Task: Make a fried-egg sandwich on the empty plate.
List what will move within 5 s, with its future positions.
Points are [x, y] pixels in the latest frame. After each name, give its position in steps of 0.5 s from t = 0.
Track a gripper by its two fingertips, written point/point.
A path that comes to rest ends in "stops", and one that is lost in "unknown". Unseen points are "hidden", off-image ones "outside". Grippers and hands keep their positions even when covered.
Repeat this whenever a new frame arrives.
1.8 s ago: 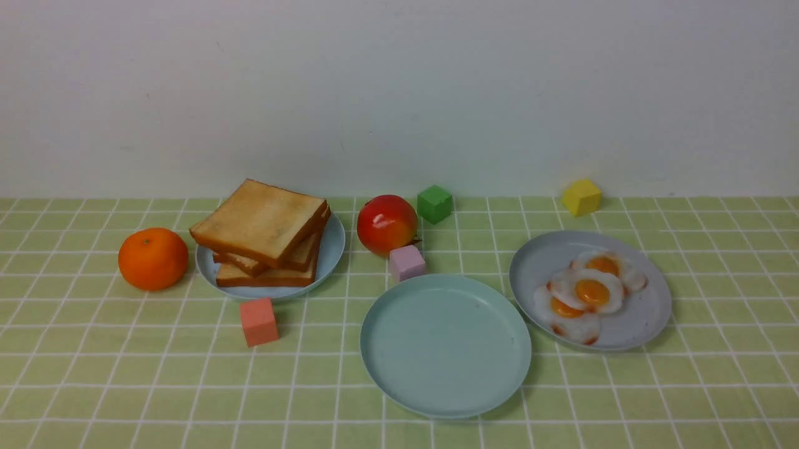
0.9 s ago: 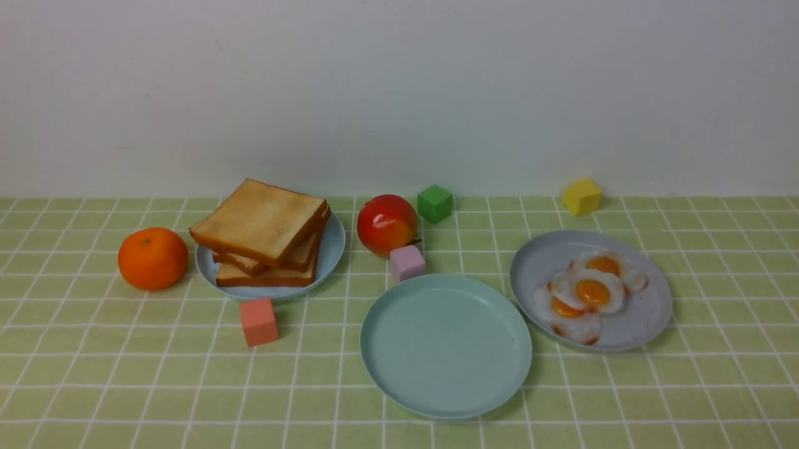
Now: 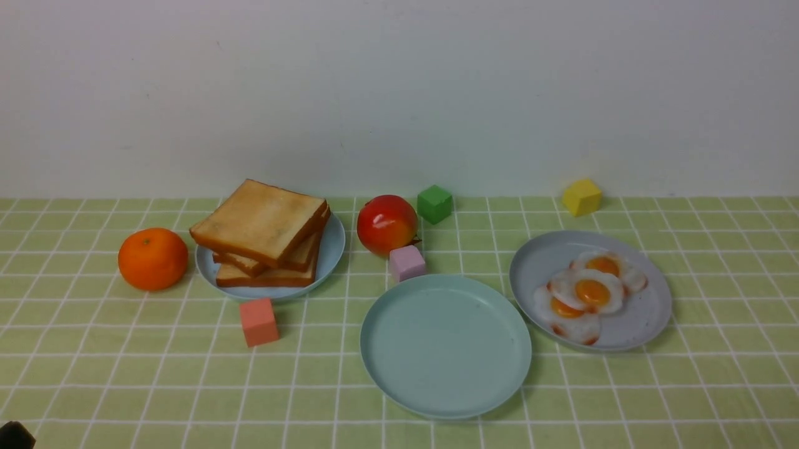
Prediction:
toast slice: [260, 223] [260, 223] [260, 223] [260, 223] [260, 223] [261, 224] [298, 227] [386, 232] [448, 318] [431, 336] [424, 343]
robot's left gripper: outside/[13, 441] outside outside/[18, 152] [116, 221]/[142, 211] [178, 195]/[200, 187] [203, 228]/[241, 222] [215, 227]/[228, 225] [307, 212]/[310, 211] [399, 311]/[402, 310] [362, 325]/[389, 326] [355, 256]/[409, 262]
robot's right gripper: outside outside outside outside [762, 331]/[792, 333] [753, 329]/[782, 332] [753, 329]/[782, 332] [753, 328]/[782, 332] [755, 321]/[784, 325] [677, 282]/[712, 310] [647, 287]/[671, 322]

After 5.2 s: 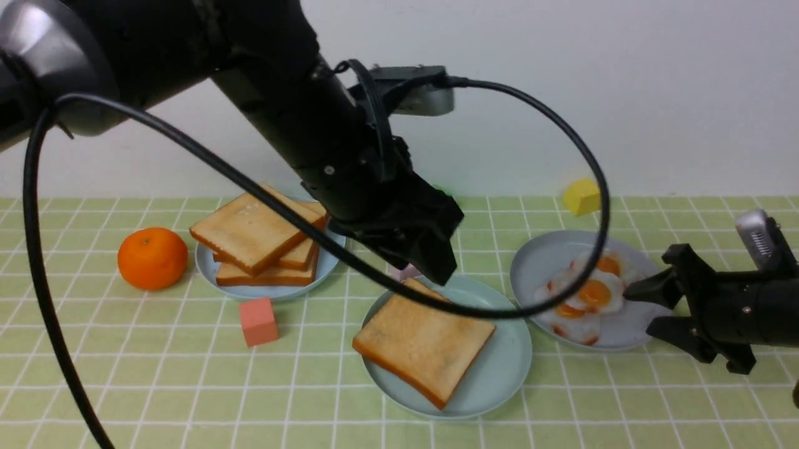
fried egg: [587, 291] [587, 291] [583, 263] [579, 234] [399, 314] [404, 326] stops
robot's left gripper: [411, 260]/[446, 273] [449, 266]/[449, 266] [448, 265]/[448, 265] [327, 216]/[327, 216] [214, 316]/[214, 316] [214, 319]/[215, 319] [216, 237]/[216, 237] [222, 194]/[225, 192] [198, 185]/[229, 183] [210, 213]/[236, 214] [222, 211]/[222, 211]
robot's right gripper: [626, 293]/[648, 325] [600, 283]/[618, 315] [601, 306]/[604, 311] [604, 241]/[607, 246] [429, 311]/[433, 314] [428, 320]/[457, 331] [512, 296]/[561, 286] [513, 394]/[564, 356] [514, 388]/[565, 351] [517, 389]/[567, 349] [528, 394]/[577, 352]

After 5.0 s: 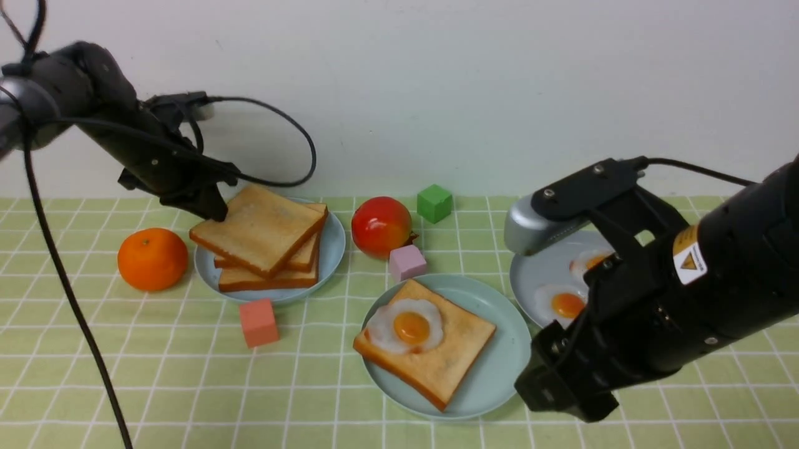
toast slice: [258, 232] [293, 217] [399, 294] [425, 312] [416, 329] stops
robot's left gripper: [222, 211]/[222, 211] [253, 198]/[253, 198] [370, 276]/[370, 276] [376, 291]/[380, 290] [357, 295]/[393, 283] [324, 223]/[359, 208] [189, 419]/[189, 419] outside outside outside outside
robot's right gripper: [528, 394]/[577, 352] [562, 413]/[610, 365] [575, 350]/[625, 302] [620, 330]/[651, 302] [718, 255]/[718, 255] outside outside stops

